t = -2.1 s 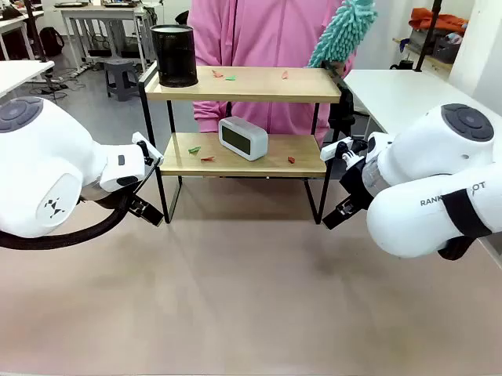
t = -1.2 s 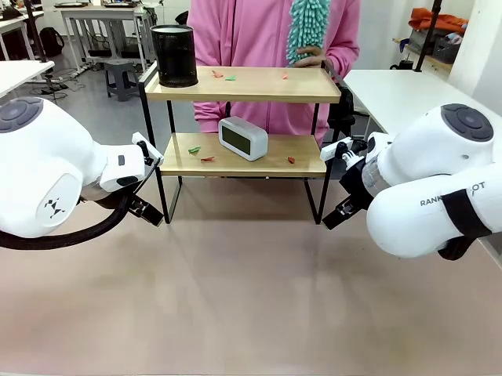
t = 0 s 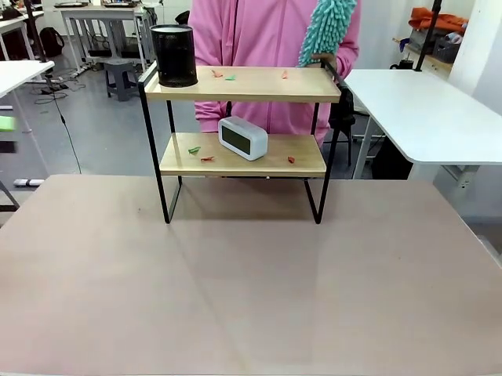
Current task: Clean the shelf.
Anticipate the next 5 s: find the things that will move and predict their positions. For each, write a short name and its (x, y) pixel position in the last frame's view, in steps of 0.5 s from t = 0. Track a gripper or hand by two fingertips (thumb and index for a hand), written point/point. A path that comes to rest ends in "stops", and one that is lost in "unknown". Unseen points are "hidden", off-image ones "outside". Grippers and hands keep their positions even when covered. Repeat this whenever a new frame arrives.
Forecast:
teal microfiber duster: (329, 28) (351, 55) (373, 83) (395, 110) (395, 111) (396, 112) (395, 112) (396, 112) (396, 111) (395, 111) (397, 115)
hand on the right: (324, 53)/(311, 56) (335, 66)/(330, 70) (347, 79)/(349, 84) (358, 92)/(367, 97) (358, 93)/(367, 98) (358, 93)/(367, 98) (358, 93)/(367, 98) (358, 93)/(367, 98) (358, 93)/(367, 98) (358, 93)/(367, 97) (357, 99)/(367, 104)
robot's left gripper: (21, 131)/(24, 149) (3, 131)/(9, 156) outside/(2, 154) stops
robot's right gripper: outside outside outside outside outside (466, 156)/(456, 110) (425, 141)/(417, 97) (423, 147)/(417, 103) (421, 139)/(417, 108) (417, 133)/(415, 114) (415, 125)/(414, 120)

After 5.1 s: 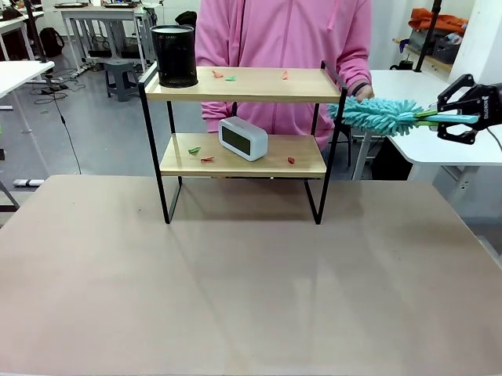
teal microfiber duster: (397, 117) (404, 123) (422, 133) (448, 145) (450, 153) (447, 157) (447, 158) (446, 159) (446, 161) (425, 162) (404, 163)
white digital clock: (243, 138) (243, 138) (243, 138) (243, 138) (243, 138) (243, 138) (243, 138) hidden (253, 20) (256, 22) (259, 24)
hand on the left: outside outside outside outside outside (238, 113)/(225, 121) (245, 112)/(233, 122) (248, 88)/(243, 87) (240, 28)/(263, 27) (243, 29)/(266, 28) (246, 30)/(269, 30)
hand on the right: (357, 100)/(367, 106) (340, 152)/(349, 159) (330, 169)/(337, 178) (324, 163)/(327, 173) (322, 160)/(325, 171) (323, 160)/(327, 171) (324, 160)/(329, 172) (321, 156)/(325, 168) (319, 154)/(323, 166) outside outside
robot's right gripper: (415, 126)/(414, 120) (415, 130)/(414, 125) (488, 150)/(485, 145) outside outside outside outside outside outside outside outside

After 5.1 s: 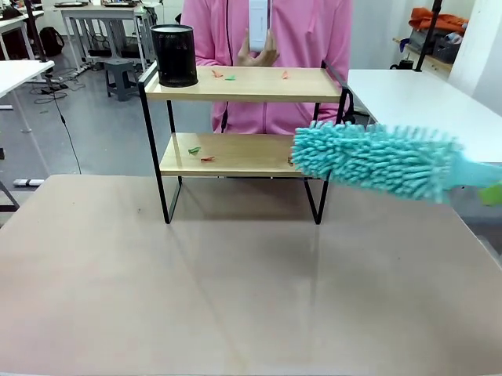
teal microfiber duster: (400, 164) (376, 152) (369, 147) (346, 146) (328, 139) (319, 143) (308, 149) (285, 153) (241, 154) (232, 165) (248, 174)
white digital clock: (260, 24) (282, 23) (292, 20) (297, 18) (295, 17) (295, 17) stops
thin red paper scrap: (207, 159) (207, 159) (207, 159) (207, 159) (207, 159) (207, 159) (207, 159) (205, 159) (196, 160) hidden hidden
crumpled red paper scrap: (291, 160) hidden (291, 160) (291, 160) (291, 160) hidden hidden hidden hidden (219, 224) (220, 224)
hand on the left: (247, 31)/(270, 31) (270, 31)/(293, 30) (278, 27)/(301, 26) (283, 20)/(306, 24) (283, 18)/(305, 21) (282, 18)/(305, 21) (283, 19)/(305, 23) (283, 20)/(306, 25) stops
robot's right gripper: (483, 196)/(480, 197) (436, 181)/(432, 182) (431, 178)/(426, 179) (379, 174)/(374, 174) (352, 164)/(346, 164) (349, 167)/(344, 166) (329, 182)/(324, 181) (309, 188)/(304, 187) (264, 187)/(259, 187) (252, 193)/(247, 194) (306, 209)/(303, 209)

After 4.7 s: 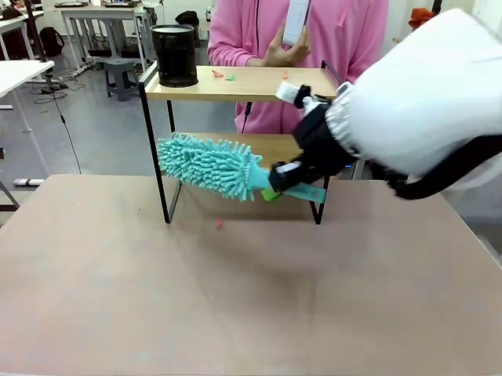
teal microfiber duster: (232, 171) (258, 176) (298, 166) (375, 121) (431, 116) (446, 135) (443, 142) stops
white digital clock: (297, 20) (297, 20) (296, 21) (296, 21) (296, 21) (295, 21) (285, 39) (242, 125) (241, 135) stops
black mesh pen holder: (175, 56) (175, 56) (175, 56) (175, 56) (175, 56) (175, 56) (175, 56) (175, 56) (175, 56) (206, 37) (245, 14)
hand on the left: (284, 22)/(306, 27) (283, 22)/(305, 27) (283, 23)/(304, 28) (282, 23)/(304, 28) (282, 23)/(304, 28) (281, 23)/(303, 29) (274, 39)/(289, 46) (245, 106)/(229, 125) (224, 54)/(209, 60) (235, 30)/(220, 26) (253, 13)/(238, 1)
hand on the right: outside (328, 172)/(333, 182) outside (328, 172)/(333, 182) (328, 172)/(333, 182) (328, 172)/(333, 182) (328, 172)/(333, 182) (328, 172)/(333, 182) (327, 172)/(333, 182) (324, 170)/(329, 179) (321, 166)/(325, 176)
robot's right gripper: (270, 198)/(266, 198) (317, 205)/(314, 205) (338, 197)/(335, 196) (449, 154)/(449, 152) outside (492, 178)/(491, 173) stops

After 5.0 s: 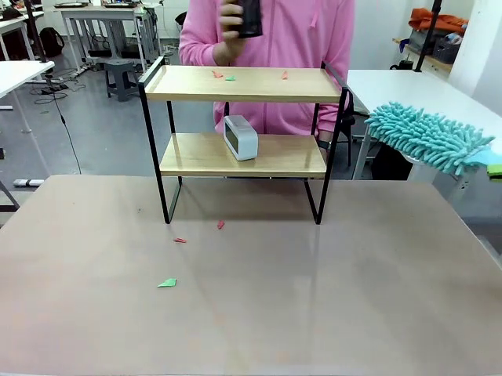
teal microfiber duster: (441, 141) (420, 55) (399, 30) (376, 45) (354, 61) (325, 66) (293, 68) (262, 70) (290, 73) (318, 76) (325, 81)
black mesh pen holder: (245, 14) (254, 18) (266, 19) (280, 17) (294, 16) (298, 17) (299, 18) (300, 19) (300, 21) stops
orange paper scrap: (217, 74) (217, 74) (217, 74) (217, 74) (217, 74) (211, 74) (204, 74) (197, 74) (190, 168) (184, 262) (183, 280)
small green paper scrap: (230, 78) (230, 78) (230, 78) (230, 78) (230, 78) (222, 79) (212, 79) (202, 79) (185, 165) (168, 251) (165, 268)
salmon paper scrap: (285, 75) (285, 75) hidden hidden hidden hidden hidden hidden hidden (197, 258) (197, 258)
hand on the left: (253, 13)/(238, 1) (262, 11)/(250, 4) (274, 11)/(263, 4) (288, 10)/(277, 2) (302, 10)/(292, 1) (305, 11)/(295, 3) (306, 13)/(296, 5) (307, 16)/(296, 8) (307, 18)/(296, 10) stops
hand on the right: (321, 166)/(325, 176) (320, 167)/(324, 177) (322, 169)/(326, 178) (326, 171)/(332, 180) (331, 173)/(337, 181) stops
robot's right gripper: (489, 178)/(489, 173) (500, 70)/(499, 65) (451, 60)/(449, 55) (417, 85)/(413, 82) (375, 94)/(370, 91) (360, 96)/(355, 94) (335, 94)/(330, 92) (292, 95)/(286, 94) (314, 99)/(310, 97) (412, 89)/(413, 83) (420, 92)/(420, 86)

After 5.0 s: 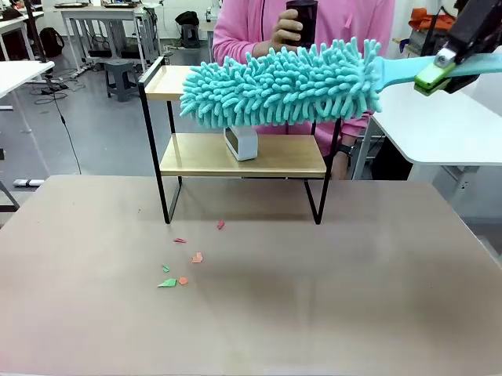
teal microfiber duster: (325, 81) (386, 63) (447, 83) (460, 97) (462, 107) (464, 117) (464, 117) (475, 16) (478, 12) (482, 8) (485, 5)
black mesh pen holder: (301, 24) (302, 22) (303, 23) (303, 23) (302, 23) (300, 23) (296, 21) (237, 29) (230, 37) (223, 45) (216, 53)
hand on the left: (309, 20)/(298, 13) (310, 19)/(299, 11) (311, 19)/(300, 12) (311, 19)/(300, 12) (310, 18)/(299, 11) (309, 17)/(298, 9) (305, 16)/(294, 9) (260, 31)/(218, 14) outside outside outside
robot's left gripper: outside/(3, 153) outside/(3, 153) outside/(3, 153) outside/(3, 153) outside/(3, 153) outside/(3, 153) outside/(3, 153) (11, 85)/(31, 113) (46, 94)/(70, 123) stops
robot's right gripper: (420, 92)/(420, 86) (472, 83)/(473, 75) outside outside outside outside outside outside outside outside outside

